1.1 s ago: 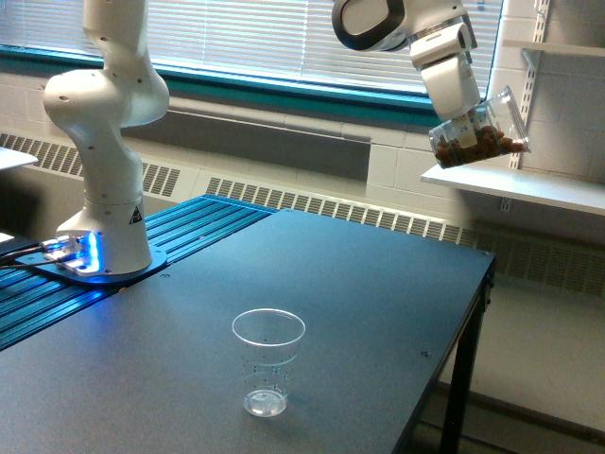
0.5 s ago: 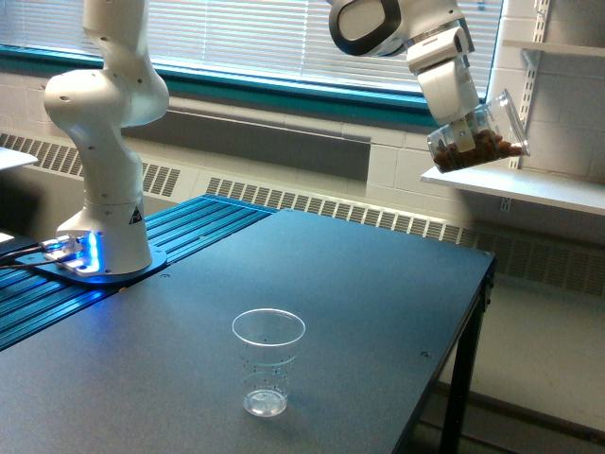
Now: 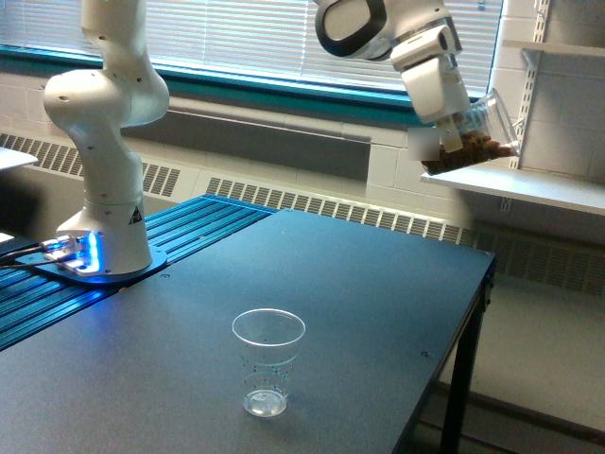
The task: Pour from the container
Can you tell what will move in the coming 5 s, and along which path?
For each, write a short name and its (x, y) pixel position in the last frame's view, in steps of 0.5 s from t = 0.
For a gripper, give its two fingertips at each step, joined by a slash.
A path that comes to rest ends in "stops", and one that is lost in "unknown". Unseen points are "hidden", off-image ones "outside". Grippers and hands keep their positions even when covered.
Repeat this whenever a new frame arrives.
clear plastic container: (469, 136) (429, 154) (376, 179) (322, 191) (278, 211) (245, 234) (229, 254) (220, 267) (220, 271) (225, 270) (229, 271)
brown almonds: (467, 154) (424, 172) (370, 196) (315, 209) (270, 228) (237, 248) (226, 267) (219, 280) (219, 285) (225, 287) (230, 290)
gripper: (458, 150)/(459, 150) (424, 164)/(425, 163) (368, 194)/(371, 193) (313, 204)/(316, 204) (270, 220)/(274, 220) (238, 239)/(242, 239) (221, 259)/(225, 259) (212, 269)/(216, 269) (212, 273)/(216, 273) (217, 270)/(221, 270) (220, 271)/(224, 271)

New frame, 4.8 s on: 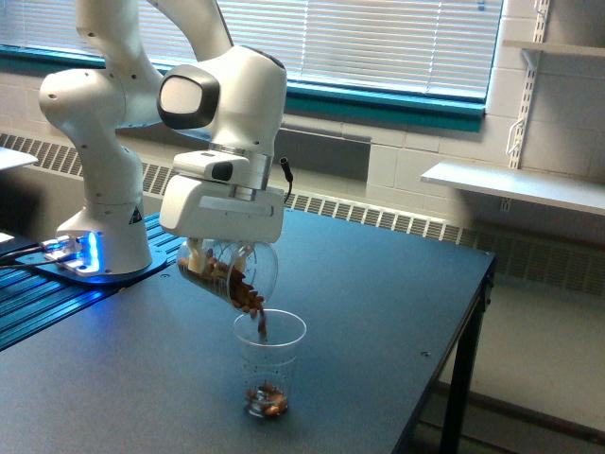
clear plastic container: (228, 270) (230, 272) (231, 275) (233, 278) (236, 279) (239, 281) (242, 280) (242, 280) (241, 280) (237, 277) (239, 273)
brown almonds: (229, 288) (231, 293) (234, 297) (236, 303) (242, 316) (247, 329) (254, 344) (259, 358) (263, 373) (268, 386) (269, 391)
gripper: (219, 271)/(223, 271) (220, 271)/(224, 271) (218, 274)/(222, 275) (224, 276)/(228, 277) (228, 279)/(231, 279) (229, 281)/(232, 281) (232, 280)/(236, 281) (234, 280)/(238, 280) (232, 279)/(235, 280) (229, 276)/(231, 277) (230, 273)/(233, 273)

